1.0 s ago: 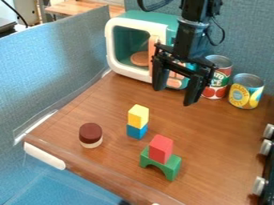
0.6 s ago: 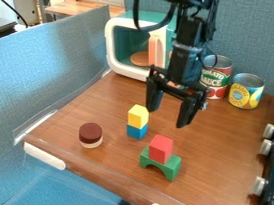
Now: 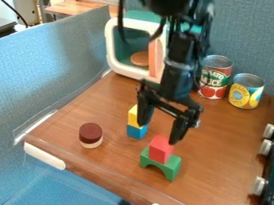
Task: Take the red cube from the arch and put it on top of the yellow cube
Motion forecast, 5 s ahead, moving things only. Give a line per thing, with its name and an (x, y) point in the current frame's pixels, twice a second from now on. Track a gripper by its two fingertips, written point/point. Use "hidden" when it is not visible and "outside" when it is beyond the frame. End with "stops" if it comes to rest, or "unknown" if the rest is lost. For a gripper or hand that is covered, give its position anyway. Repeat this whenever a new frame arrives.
red cube: (161, 149) (161, 149) (163, 151) (163, 135) (149, 104) (144, 109) (140, 108) (139, 107) (138, 106) stops
black robot gripper: (142, 125)/(172, 143) (147, 135)/(178, 151) (150, 146)/(174, 156) (151, 129)/(173, 140) (137, 99)/(159, 106) (131, 105)/(152, 110) (128, 105)/(148, 110) (126, 103)/(149, 109) (125, 101)/(149, 108) (123, 100)/(150, 107) (124, 85)/(153, 94)

